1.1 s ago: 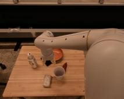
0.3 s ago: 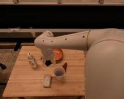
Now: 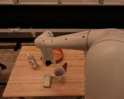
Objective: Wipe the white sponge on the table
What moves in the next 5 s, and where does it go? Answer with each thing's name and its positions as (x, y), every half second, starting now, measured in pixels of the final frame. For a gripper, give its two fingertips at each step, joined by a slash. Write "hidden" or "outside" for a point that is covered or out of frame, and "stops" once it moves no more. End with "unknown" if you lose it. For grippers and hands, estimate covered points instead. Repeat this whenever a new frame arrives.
white sponge: (47, 81) (47, 81) (47, 81) (47, 81) (47, 81) (47, 81) (47, 81) (47, 81) (47, 82) (46, 83) (45, 81)
robot's right gripper: (44, 65)/(56, 64) (44, 65)/(56, 64) (44, 65)/(56, 64) (44, 65)/(56, 64) (37, 72)/(50, 69) (37, 75)/(48, 71) (40, 75)/(50, 71) (41, 77)/(51, 73) (41, 79)/(50, 75) (44, 78)/(47, 76) (45, 76)/(46, 75)

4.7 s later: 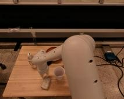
white sponge: (46, 83) (44, 80) (41, 77) (34, 83) (36, 86) (41, 81) (44, 77) (41, 79) (38, 82) (40, 81) (43, 79)
robot's right gripper: (45, 77)/(46, 77) (46, 74)/(47, 74) (41, 70)/(42, 70) (33, 76)/(34, 76) (35, 79)/(36, 79) (43, 73)/(44, 73) (44, 70)/(45, 70) (36, 72)/(37, 72) (32, 77)/(33, 76) (39, 75)/(40, 75) (44, 72)/(46, 72)

